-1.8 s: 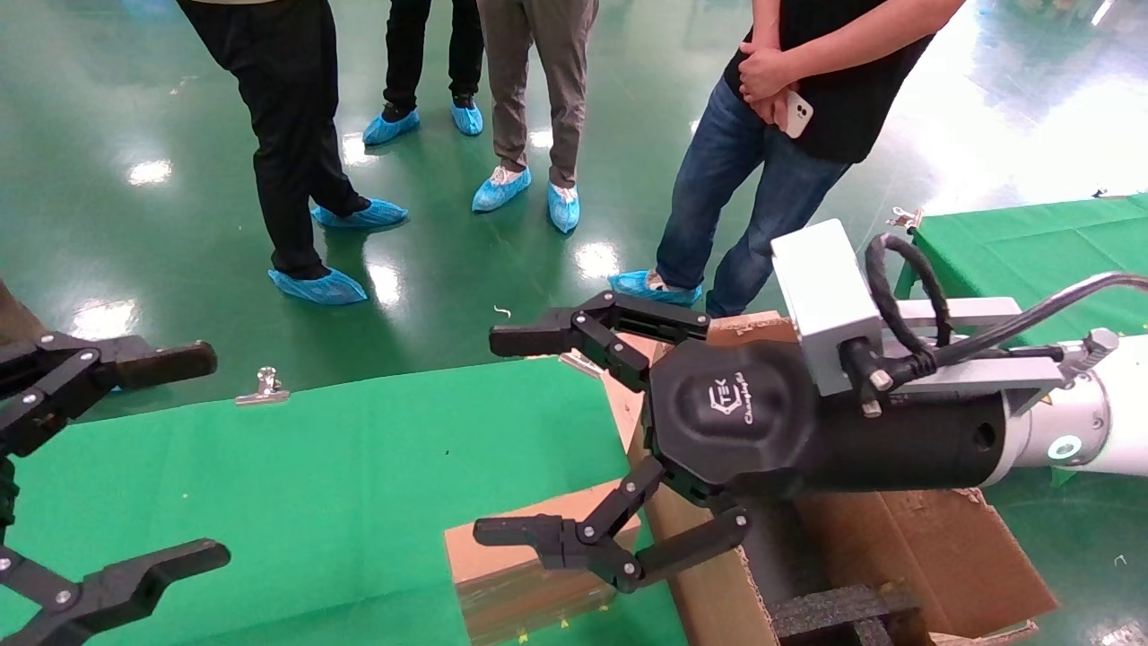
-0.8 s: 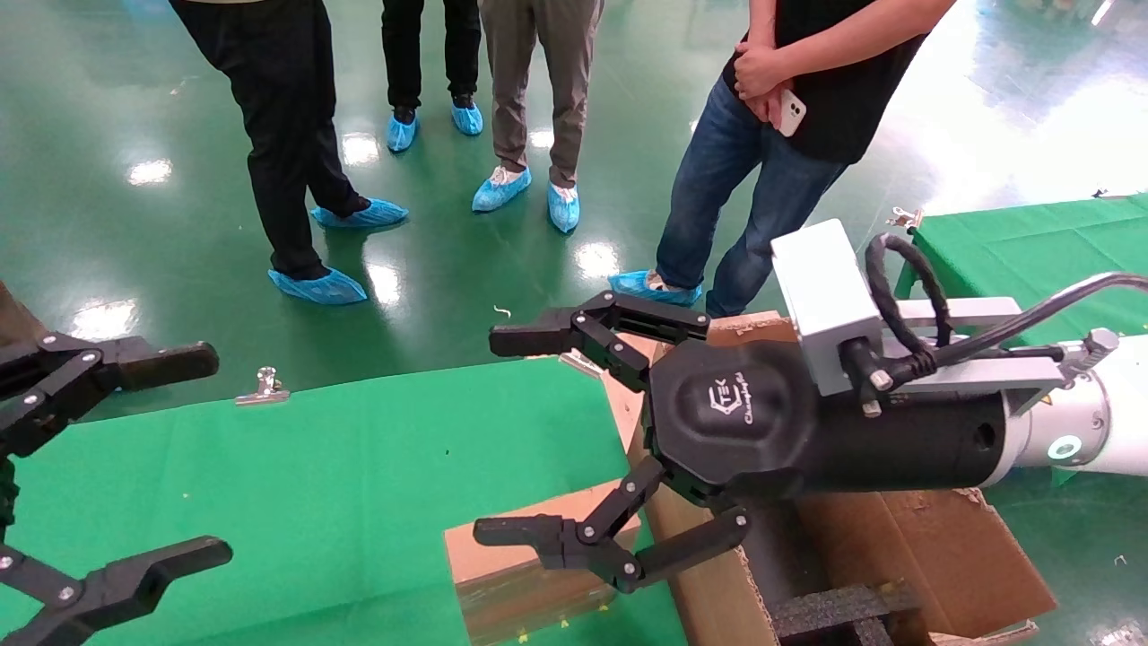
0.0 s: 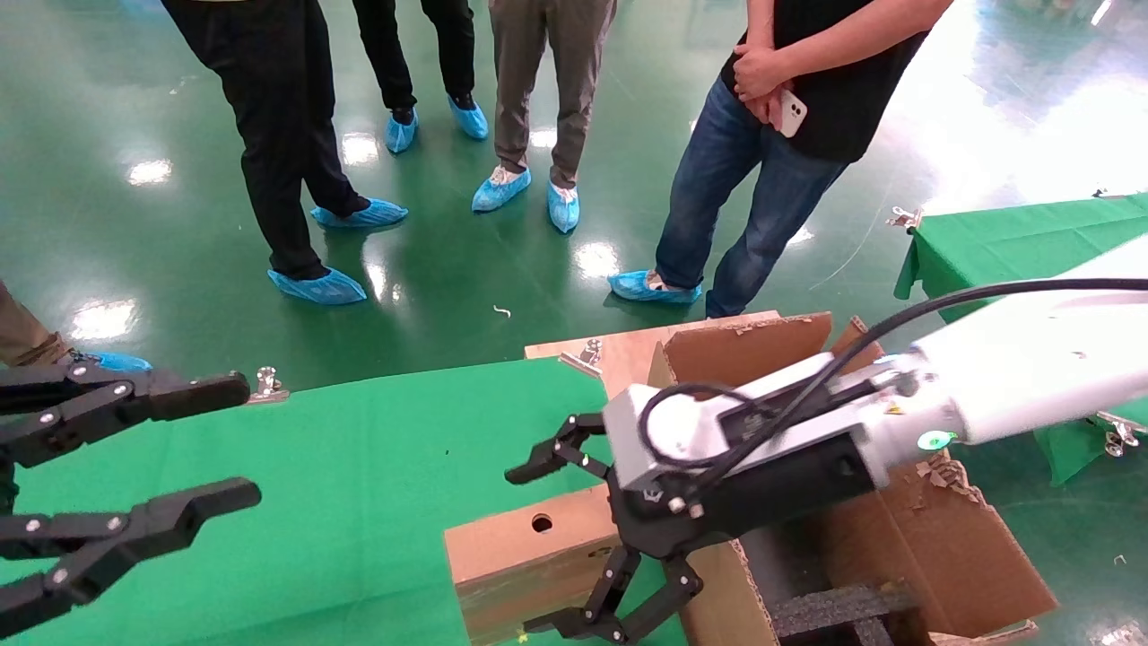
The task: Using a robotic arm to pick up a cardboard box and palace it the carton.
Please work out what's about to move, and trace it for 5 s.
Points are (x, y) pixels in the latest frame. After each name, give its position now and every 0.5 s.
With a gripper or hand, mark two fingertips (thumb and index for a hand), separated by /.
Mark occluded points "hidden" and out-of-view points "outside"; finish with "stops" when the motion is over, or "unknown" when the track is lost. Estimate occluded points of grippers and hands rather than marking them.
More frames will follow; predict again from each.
small brown cardboard box: (543, 569) (543, 569) (543, 570) (545, 572) (547, 578) (553, 585) (556, 488) (557, 364) (667, 351) (803, 365) (880, 380)
robot's left gripper: (110, 525)/(103, 415) (123, 483)/(120, 445) (124, 468)/(123, 459) (124, 470)/(123, 456) (121, 496)/(115, 434) (101, 542)/(92, 405) (81, 570)/(72, 391) stops
robot's right gripper: (527, 612)/(509, 495) (558, 600)/(528, 507) (594, 592)/(553, 512) (600, 592)/(557, 516) (592, 588)/(556, 524) (579, 577)/(560, 542) (559, 534)/(549, 514) (570, 358)/(564, 339) (643, 281)/(639, 262) (833, 299)/(832, 280) (900, 359)/(899, 341)

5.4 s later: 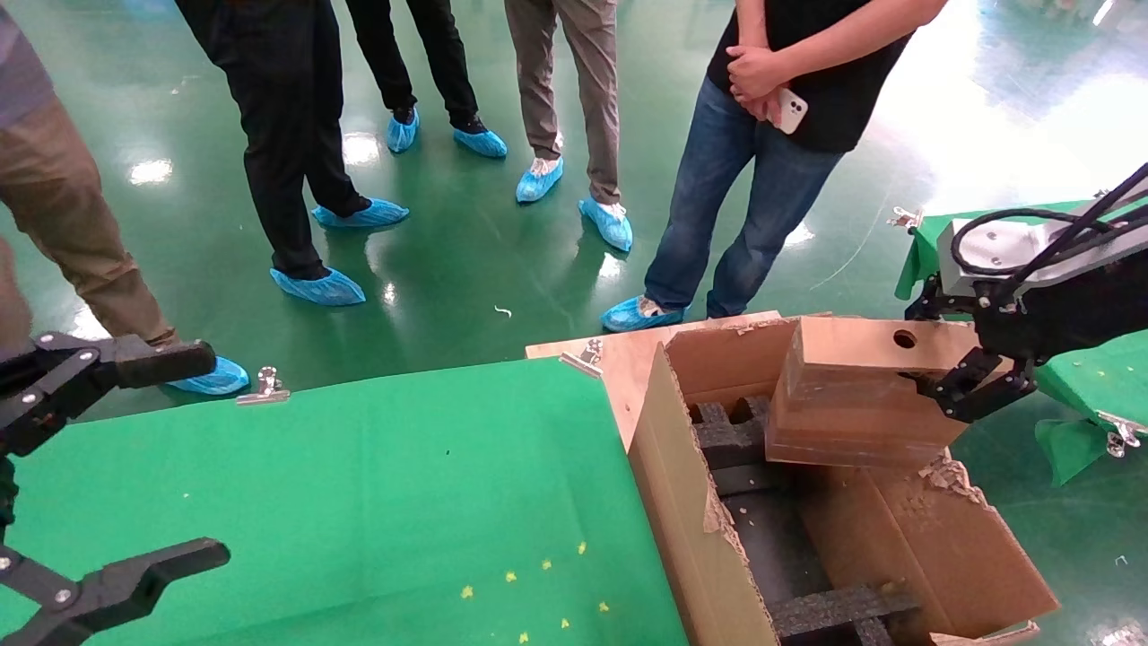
small brown cardboard box: (872, 393) (892, 400) (911, 414) (911, 420) (911, 431) (906, 444) (891, 458) (877, 472) (866, 487) (858, 500) (856, 509)
hand on the left: (784, 93)/(775, 124) (757, 90)/(750, 120) (748, 92)/(744, 123) (748, 95)/(744, 126) (751, 95)/(747, 126) stops
hand on the right: (728, 50)/(728, 81) (696, 52)/(700, 83) (687, 57)/(691, 85) (687, 63)/(691, 90) (689, 62)/(693, 89) (691, 61)/(694, 88) (692, 60)/(695, 88) (692, 59)/(696, 88) (695, 58)/(698, 87) stops
robot's right gripper: (896, 368)/(895, 350) (909, 367)/(916, 356) (925, 378)/(939, 373) (923, 385)/(937, 382) (922, 399)/(937, 396) (918, 409)/(933, 406) (901, 425)/(916, 422) (886, 444)/(900, 442) (869, 463)/(883, 460) (862, 485)/(875, 483) (859, 500)/(871, 497)

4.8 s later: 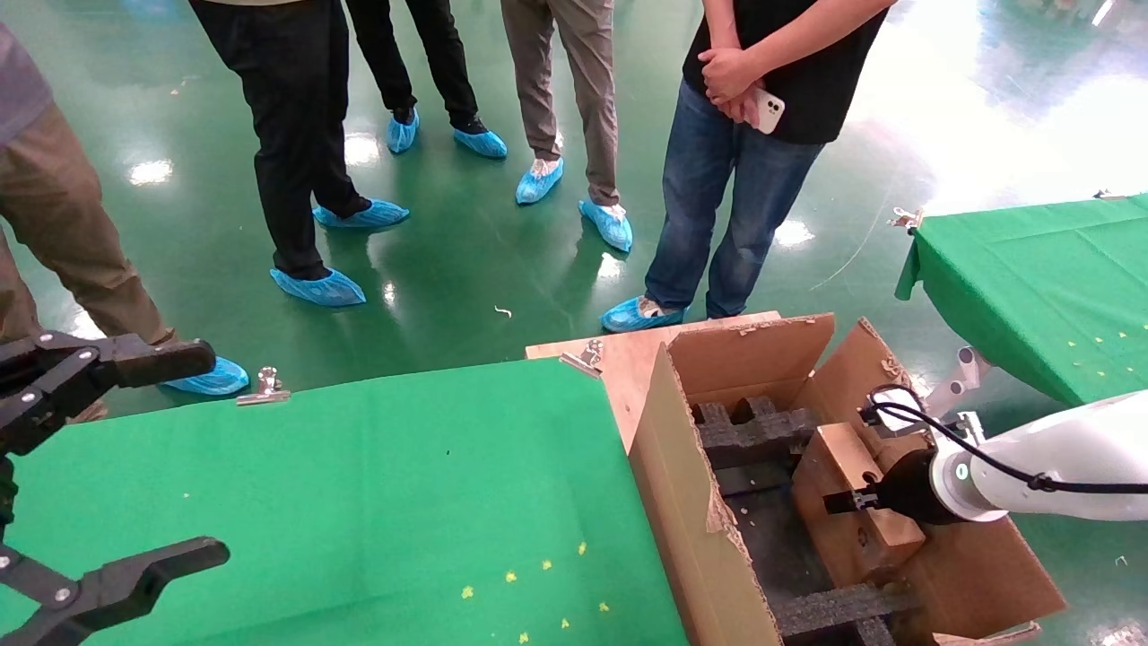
small brown cardboard box: (856, 508) (856, 511) (836, 518) (829, 523) stops
robot's right gripper: (860, 496)/(872, 493) (857, 502)/(871, 499) (851, 493)/(878, 488) (822, 423)/(870, 414) (766, 295)/(825, 285) (733, 254)/(793, 245) (692, 286)/(749, 270) (604, 348)/(652, 315) (526, 410)/(563, 349) (479, 476)/(498, 366) (485, 526)/(489, 367)

